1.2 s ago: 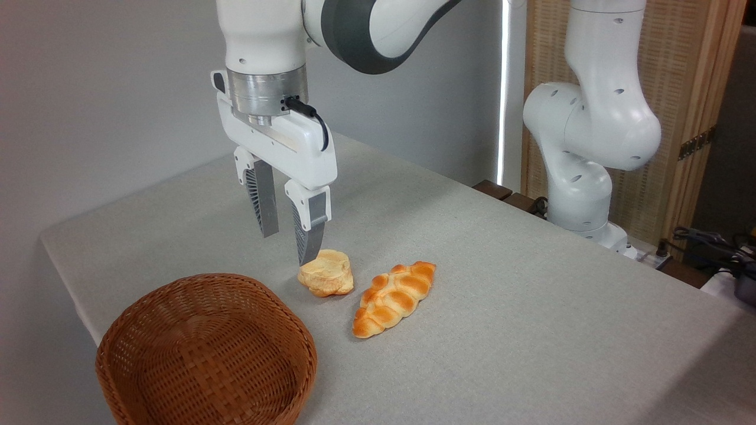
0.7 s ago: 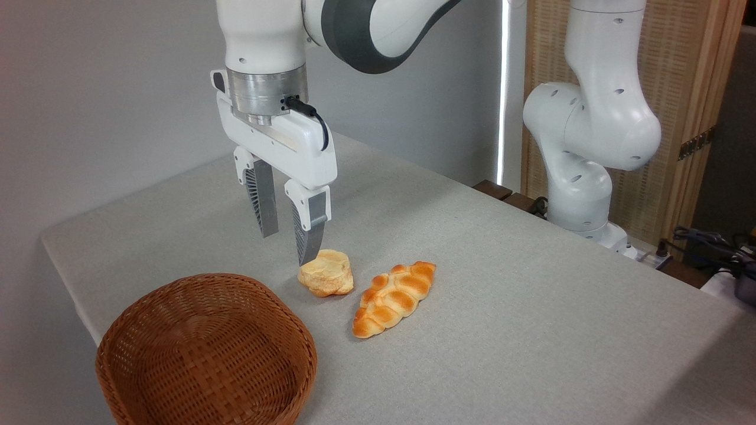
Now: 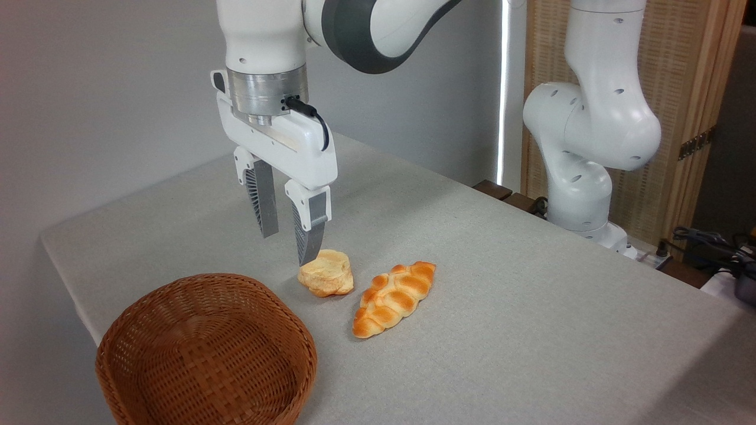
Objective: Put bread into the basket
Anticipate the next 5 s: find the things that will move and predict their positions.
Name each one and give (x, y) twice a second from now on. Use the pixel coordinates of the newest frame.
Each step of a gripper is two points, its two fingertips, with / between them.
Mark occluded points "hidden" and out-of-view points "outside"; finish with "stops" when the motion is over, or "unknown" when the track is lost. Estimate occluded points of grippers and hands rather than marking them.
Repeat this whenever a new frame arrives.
small round bread roll: (326, 273) (326, 273) (326, 273) (326, 273) (326, 273) (326, 273) (326, 273) (326, 273) (326, 273) (321, 273) (292, 269)
robot gripper: (269, 235)/(305, 263) (269, 235)/(305, 263) (269, 235)/(305, 263) (269, 235)/(305, 263) (269, 237)/(306, 265) (283, 247)/(318, 274) (299, 256)/(331, 283) (307, 262)/(335, 289) (306, 267)/(332, 293) (302, 269)/(323, 291) (271, 262)/(294, 285)

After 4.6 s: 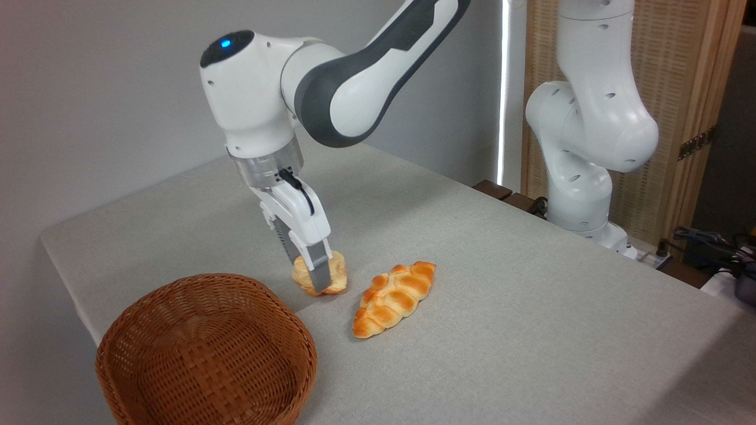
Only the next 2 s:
small round bread roll: (320, 273) (285, 268) (242, 316) (200, 364) (175, 393)
robot gripper: (301, 269)/(321, 290) (263, 260)/(287, 283) (239, 265)/(267, 293) (215, 270)/(246, 302) (201, 273)/(234, 308)

